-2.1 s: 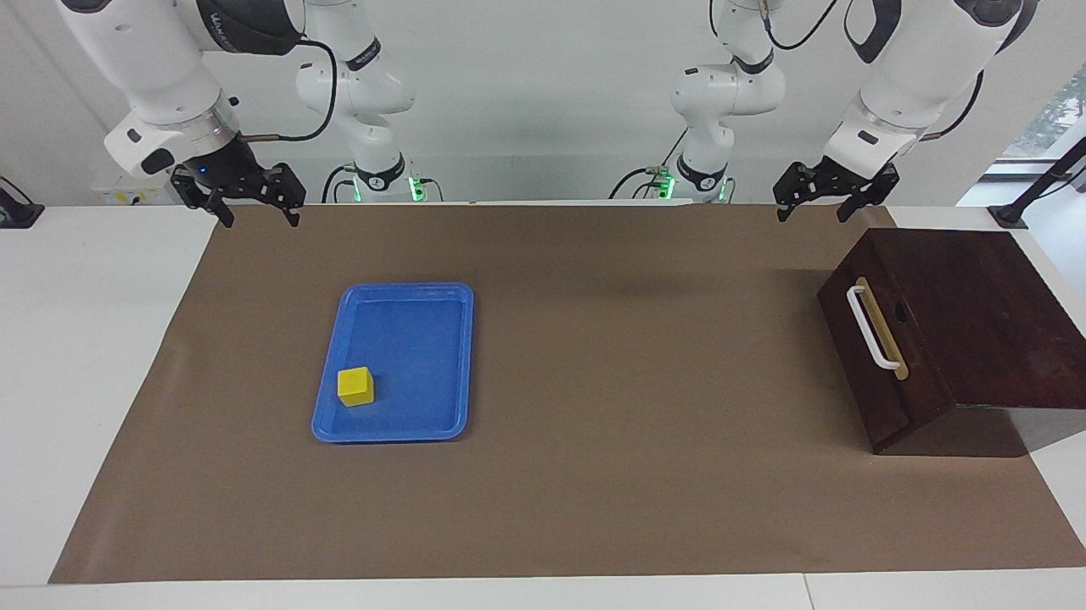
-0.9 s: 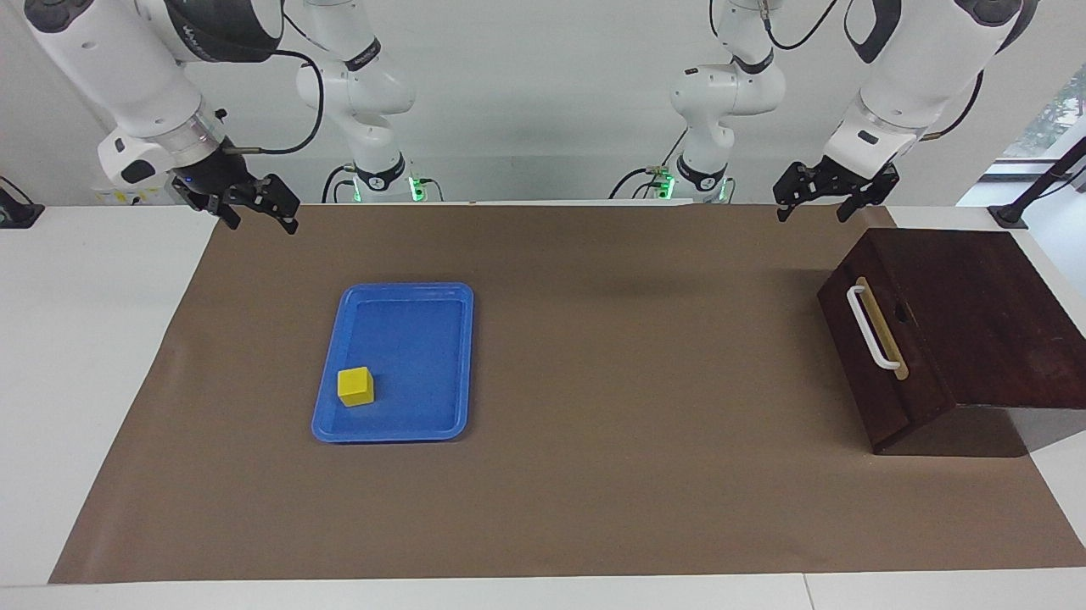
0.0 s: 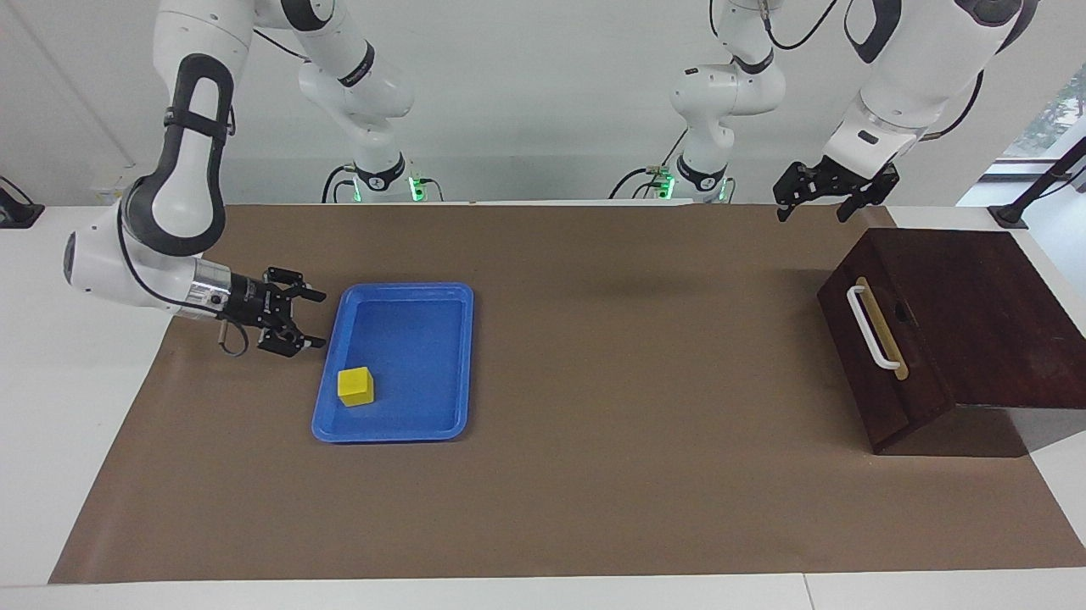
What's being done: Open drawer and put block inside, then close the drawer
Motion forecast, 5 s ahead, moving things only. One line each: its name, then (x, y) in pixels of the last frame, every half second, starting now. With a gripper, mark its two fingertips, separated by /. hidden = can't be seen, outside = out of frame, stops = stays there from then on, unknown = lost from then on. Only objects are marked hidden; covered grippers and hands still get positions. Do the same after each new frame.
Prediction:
yellow block: (355, 386) (355, 386) (355, 386) (355, 386) (355, 386) (355, 385) (356, 385) (387, 362) (434, 325) (466, 303) (465, 304)
wooden drawer with white handle: (923, 330) (923, 330) (923, 330) (923, 330) (923, 330) (923, 330) (923, 330) (922, 330) (914, 330) (884, 330) (860, 329)
robot's left gripper: (784, 217)/(840, 216) (784, 216)/(839, 216) (784, 220)/(840, 219) (799, 248)/(859, 244) (808, 297)/(868, 292) (817, 330)/(875, 326) (828, 336)/(885, 331) (821, 347)/(876, 342) (807, 350)/(863, 346) (773, 348)/(827, 346) (754, 344)/(807, 343)
robot's right gripper: (325, 301)/(325, 343) (326, 334)/(322, 378) (340, 352)/(338, 394) (338, 361)/(338, 401) (344, 364)/(345, 404) (346, 366)/(347, 402) (350, 374)/(350, 398) (363, 362)/(363, 389) (430, 308)/(435, 335) (455, 291)/(461, 318) (453, 292)/(459, 319)

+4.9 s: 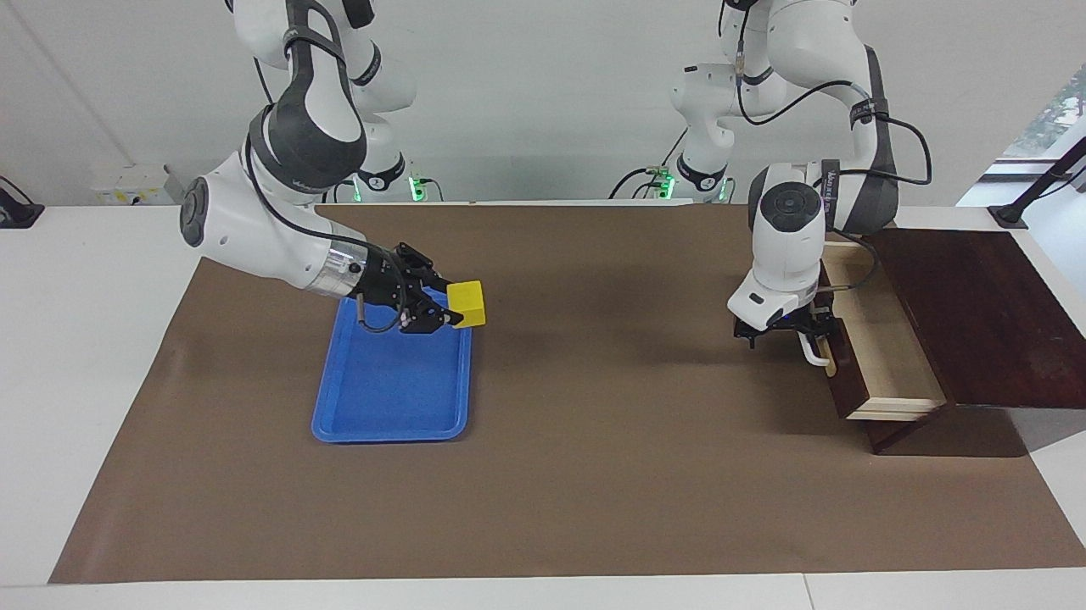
yellow block: (465, 303) (465, 304) (469, 305) (495, 301) (539, 294) (583, 286) (599, 284) (594, 286) (585, 291) (572, 300) (578, 299)
robot's left gripper: (755, 345)/(809, 343) (744, 343)/(797, 341) (746, 312)/(800, 304) (685, 302)/(718, 268) (683, 303)/(712, 267) (683, 303)/(711, 267) (682, 305)/(705, 266) (682, 305)/(705, 266) (682, 307)/(701, 266) (658, 307)/(691, 273) (653, 307)/(679, 270)
robot's right gripper: (454, 292)/(460, 319) (453, 292)/(459, 319) (453, 292)/(459, 319) (500, 290)/(505, 317) (558, 281)/(564, 307) (585, 275)/(591, 300) (596, 268)/(602, 293) (594, 269)/(600, 295) (575, 278)/(580, 303) (554, 290)/(557, 317) (551, 291)/(554, 318)

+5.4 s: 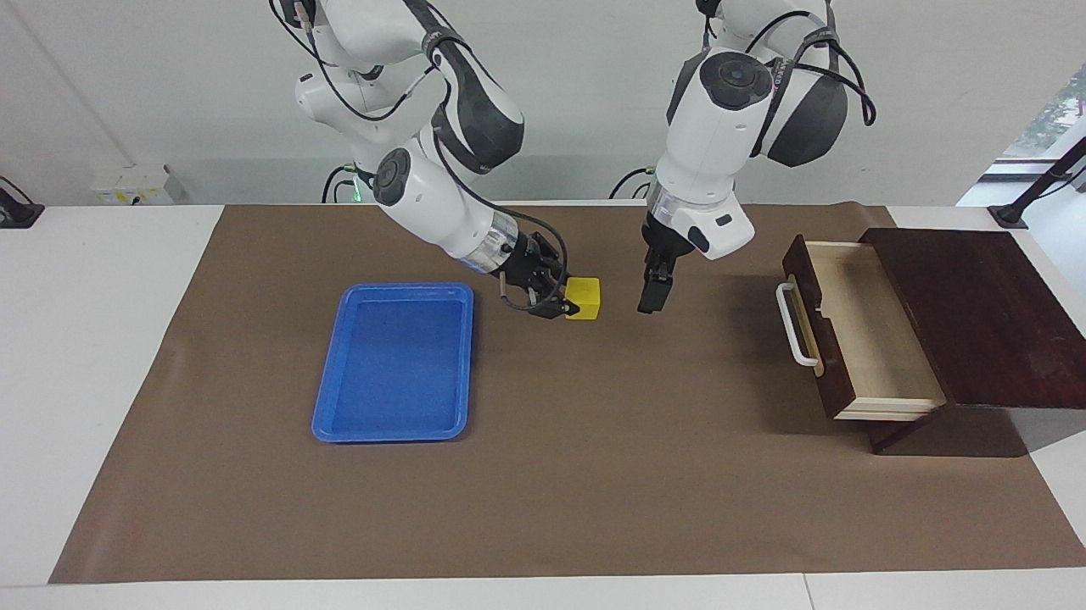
yellow block: (582, 298) (604, 293) (606, 291) (605, 291) (604, 291) (604, 293) (606, 293) (650, 300) (786, 295) (863, 308) (861, 329)
robot's left gripper: (647, 310)/(652, 265) (637, 319)/(631, 273) (630, 319)/(624, 273) (621, 312)/(616, 267) (618, 312)/(614, 272) (617, 307)/(614, 282) (619, 307)/(616, 282) (649, 313)/(646, 287) (810, 308)/(801, 280) (893, 315)/(881, 287) (880, 341)/(870, 314)
robot's right gripper: (572, 285)/(575, 311) (596, 278)/(599, 303) (596, 278)/(599, 303) (595, 279)/(598, 304) (595, 279)/(598, 304) (595, 279)/(598, 304) (597, 273)/(598, 309) (568, 285)/(563, 331) (452, 305)/(459, 346) (352, 299)/(385, 322) (277, 259)/(332, 261)

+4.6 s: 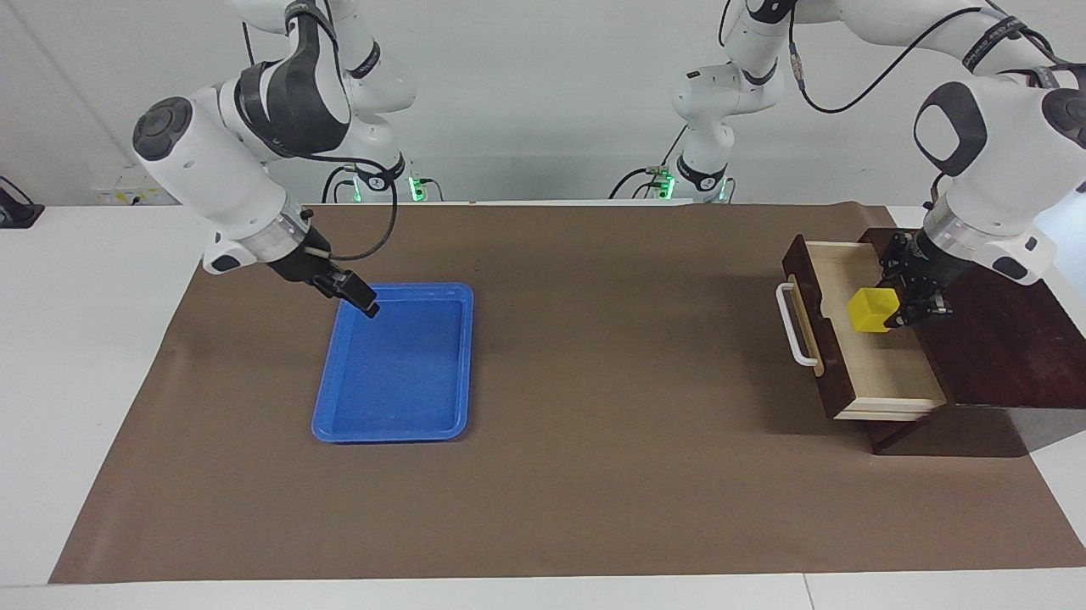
yellow block: (874, 310) (860, 328) (848, 325) (841, 323) (840, 323) (840, 324) (840, 324) (849, 324) (882, 325) hidden hidden
wooden drawer with white handle: (850, 329) (850, 329) (850, 329) (850, 329) (850, 329) (850, 329) (850, 329) (859, 329) (896, 330) (922, 330) (923, 330)
robot's left gripper: (893, 321)/(881, 294) (875, 343)/(866, 316) (858, 340)/(851, 313) (852, 338)/(845, 312) (858, 335)/(847, 291) (819, 314)/(813, 268) (806, 330)/(806, 286) (808, 337)/(809, 294) (865, 340)/(859, 297) (893, 339)/(885, 296) (893, 339)/(887, 296)
robot's right gripper: (337, 295)/(375, 314) (268, 250)/(324, 251) (242, 209)/(304, 207) (237, 218)/(297, 217) (242, 221)/(300, 221) (238, 210)/(296, 211) (239, 212)/(296, 213) (229, 219)/(289, 221) stops

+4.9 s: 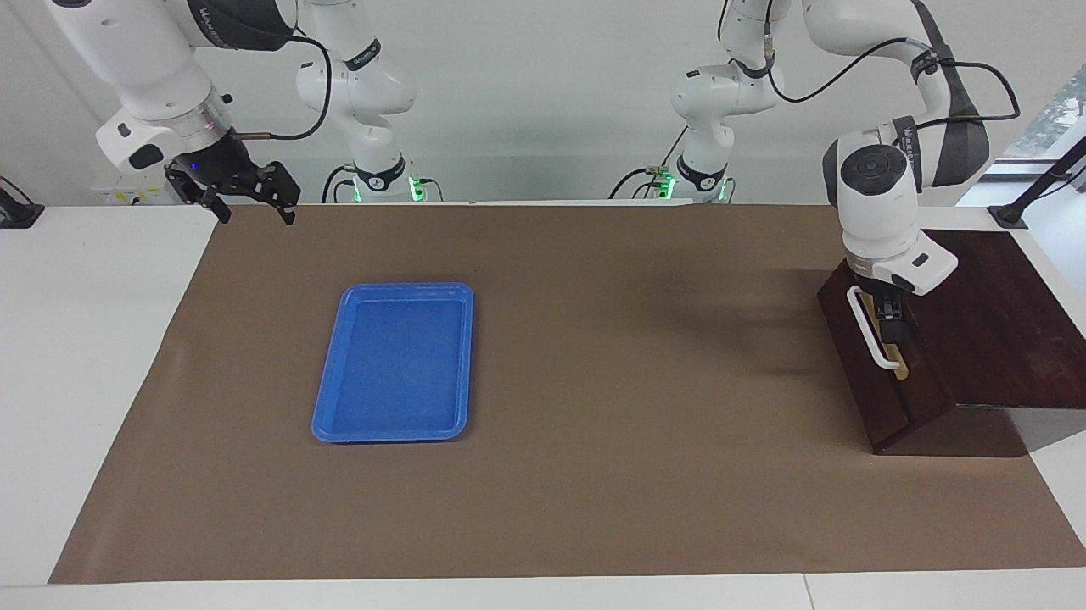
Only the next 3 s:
robot's left gripper: (894, 339)/(887, 296) (864, 339)/(860, 297) (829, 288)/(844, 251) (816, 238)/(858, 217) (799, 229)/(846, 215) (791, 229)/(841, 219) (783, 236)/(836, 232)

